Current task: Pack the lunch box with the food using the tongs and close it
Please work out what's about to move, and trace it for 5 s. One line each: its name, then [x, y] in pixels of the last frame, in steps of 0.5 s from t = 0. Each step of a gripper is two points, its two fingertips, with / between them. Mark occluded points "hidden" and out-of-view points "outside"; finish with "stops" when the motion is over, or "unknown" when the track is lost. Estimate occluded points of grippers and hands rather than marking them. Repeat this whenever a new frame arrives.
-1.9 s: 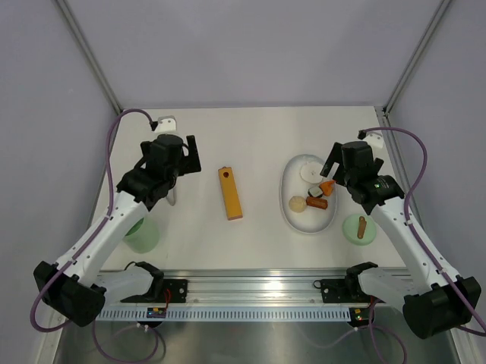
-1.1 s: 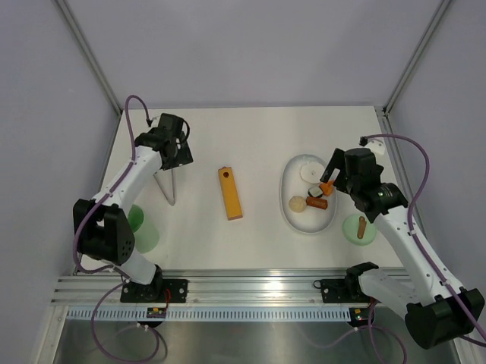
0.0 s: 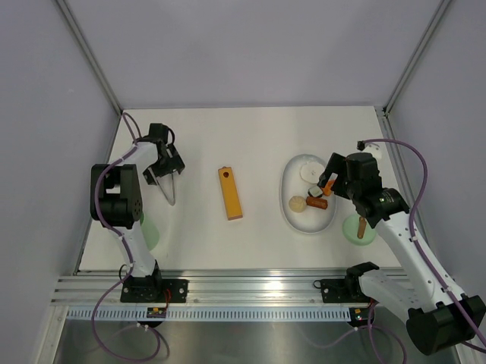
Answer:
metal tongs: [163, 171] [168, 167] [169, 166] [169, 167] [195, 167] [219, 180] [224, 183] [224, 183] [222, 181] [212, 176] [193, 169]
robot's left gripper: [156, 183]/[178, 173] [164, 178]/[185, 168] [159, 178]/[181, 170] [169, 173]/[173, 171] [189, 158]/[193, 158] [221, 185]/[226, 187] [219, 185]/[229, 189] [219, 185]/[230, 189] [218, 184]/[229, 188] [207, 176]/[219, 179] [184, 172]/[196, 174]
robot's right gripper: [322, 177]/[347, 187] [321, 178]/[347, 188] [321, 179]/[347, 189] [322, 179]/[347, 189] [325, 181]/[350, 191] [329, 184]/[355, 194] [332, 184]/[359, 195] [332, 184]/[359, 195] [332, 184]/[359, 195] [332, 184]/[358, 195] [326, 186]/[351, 195]

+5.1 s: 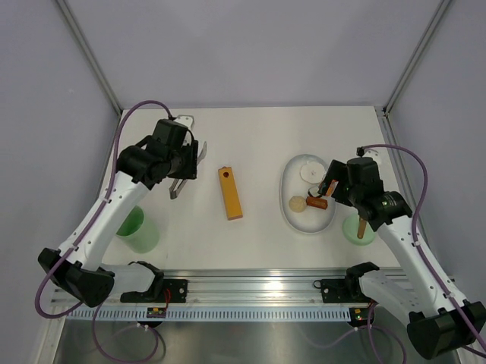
metal tongs: [188, 168] [175, 161] [149, 143] [140, 147] [138, 152] [137, 152] [138, 152] [138, 151] [142, 153] [151, 157] [160, 164]
green cylindrical lunch box: [134, 229] [134, 229] [134, 229] [134, 229] [134, 229] [143, 231] [165, 219] [211, 180] [254, 162] [263, 161] [259, 157]
robot's left gripper: [183, 170]/[196, 171] [170, 164]/[183, 164] [145, 145]/[158, 143] [135, 149]/[150, 146] [133, 155]/[147, 152] [132, 156]/[147, 153] [133, 154]/[147, 151] [133, 153]/[148, 150] [137, 155]/[151, 152] [147, 159]/[160, 156] [155, 165]/[168, 163]
robot's right gripper: [321, 186]/[347, 195] [279, 196]/[302, 201] [197, 198]/[221, 195] [147, 195]/[169, 190] [139, 217]/[157, 211] [151, 214]/[151, 214] [176, 202]/[176, 202] [225, 165]/[225, 165] [274, 146]/[274, 146] [279, 149]/[279, 149] [266, 144]/[284, 143]

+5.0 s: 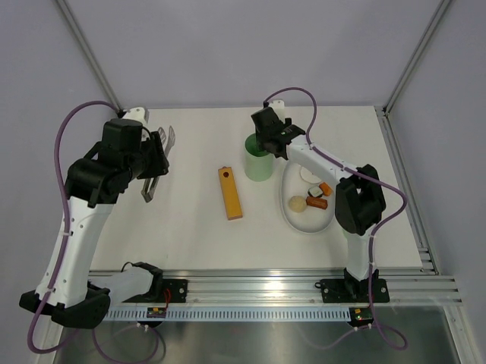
metal tongs: [158, 162] [193, 192] [253, 207] [277, 203] [283, 202] [287, 204] [285, 204] [277, 178] [252, 146] [249, 152] [250, 153]
round beige bun: [297, 204] [297, 204] [297, 204] [297, 204] [297, 204] hidden [294, 200] [293, 166] [268, 127] [261, 140] hidden
robot's left gripper: [155, 164]/[168, 163] [190, 192]/[201, 195] [250, 207]/[259, 214] [271, 201]/[283, 210] [274, 202]/[288, 214] [274, 204]/[290, 218] [276, 208]/[285, 216] [279, 180]/[287, 187] [245, 142]/[255, 146] [240, 151]/[252, 155] [237, 153]/[256, 158]
robot's right gripper: [266, 144]/[284, 143] [308, 121]/[331, 126] [344, 151]/[369, 162] [347, 156]/[372, 167] stops

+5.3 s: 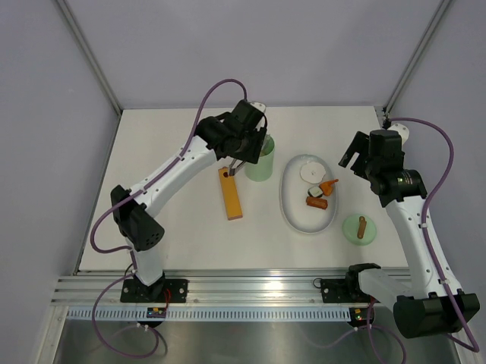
metal tongs: [251, 153] [271, 176] [284, 200] [288, 201] [291, 199] [290, 202] [286, 202] [289, 204] [291, 207] [291, 208] [283, 206]
robot's left gripper: [240, 154]/[256, 158] [267, 175]/[279, 185] [277, 199]/[288, 210] [284, 203]/[295, 213] [282, 200]/[294, 208] [285, 204]/[293, 209] [284, 206]/[288, 208] [285, 203]/[297, 215] [283, 205]/[294, 217] [286, 209]/[292, 215] [279, 207]/[284, 213]
robot's right gripper: [346, 158]/[370, 169] [347, 162]/[372, 174] [350, 164]/[375, 176] stops

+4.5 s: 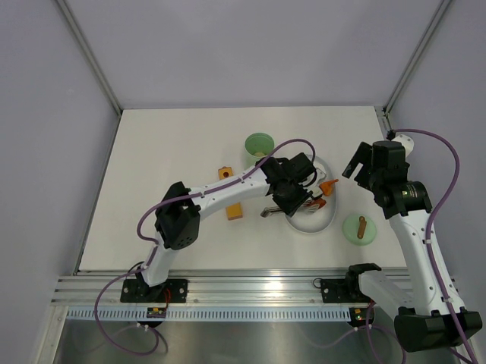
metal tongs: [291, 209] [282, 206] [275, 192] [257, 170] [245, 157] [244, 158] [243, 152] [275, 155] [288, 173] [289, 181] [291, 186]
brown sausage: [315, 205] [308, 203] [300, 184] [280, 156] [267, 139] hidden hidden hidden hidden hidden hidden
robot's left gripper: [287, 210]/[291, 215] [278, 207]/[283, 213] [270, 192]/[275, 198] [244, 160]/[251, 163] [239, 157]/[246, 160] [234, 159]/[248, 163] [234, 154]/[245, 158] [268, 153]/[279, 158] [284, 179]/[295, 182] [282, 185]/[294, 186] [285, 192]/[297, 190]

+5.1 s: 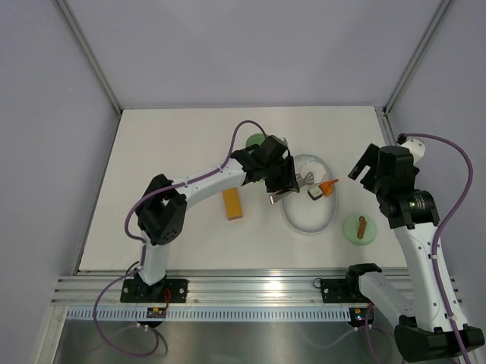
metal tongs: [292, 187] [293, 189] [293, 188] [294, 187] [291, 186] [283, 185] [271, 173] [252, 154] [239, 157] [240, 163] [244, 162]
white round food slice: [312, 172] [312, 172] [312, 172] [313, 172] [309, 171] [304, 176] [296, 163] [278, 139] hidden hidden hidden
robot's left gripper: [286, 192]/[298, 190] [286, 194]/[299, 191] [288, 194]/[299, 190] [292, 193]/[302, 190] [291, 191]/[296, 190] [282, 189]/[286, 190] [275, 176]/[279, 178] [249, 155]/[254, 158] [237, 150]/[242, 154] [239, 160]/[243, 163] [236, 159]/[249, 169]

